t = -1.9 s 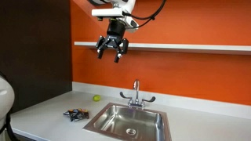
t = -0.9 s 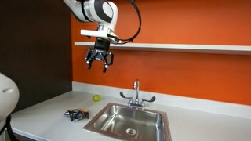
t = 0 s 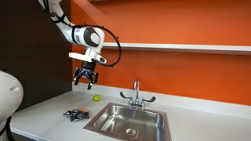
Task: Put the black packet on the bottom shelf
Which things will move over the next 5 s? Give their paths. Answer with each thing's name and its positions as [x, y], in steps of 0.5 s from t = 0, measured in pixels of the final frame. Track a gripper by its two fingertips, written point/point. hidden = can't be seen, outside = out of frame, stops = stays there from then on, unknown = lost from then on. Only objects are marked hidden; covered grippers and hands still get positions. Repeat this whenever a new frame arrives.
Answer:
gripper: [89, 90]/[77, 86] [87, 98]/[74, 94] [85, 107]/[72, 104] [83, 111]/[70, 107] [84, 111]/[72, 108] [86, 111]/[73, 108] [86, 112]/[74, 109] [86, 114]/[74, 111] [83, 115]/[76, 113] [81, 114]/[80, 114] [82, 114]/[81, 114]

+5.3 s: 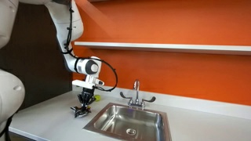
black snack packet: [81, 111] [81, 102] [80, 92] [78, 76] [77, 57] [79, 39] [84, 31] [93, 31] [98, 34] [101, 38] [103, 39]
gripper: [84, 110]/[84, 110] [85, 101]/[85, 101] [83, 91]/[83, 91] [82, 75]/[81, 75] [81, 56]/[80, 56] [81, 36]/[81, 36] [88, 26]/[87, 26] [96, 28]/[95, 28] [101, 32]/[100, 33] [104, 37]/[104, 37] [106, 39]/[106, 39]

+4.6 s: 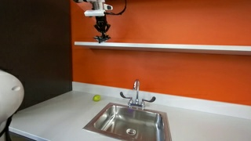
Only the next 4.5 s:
gripper: [105, 38]/[104, 38] [107, 39]/[106, 39] [110, 40]/[108, 40] [113, 37]/[106, 37] [114, 33]/[104, 33] [112, 31]/[102, 31] [107, 29]/[96, 30] [103, 35]/[91, 36] [100, 49]/[87, 49] [95, 59]/[82, 59]

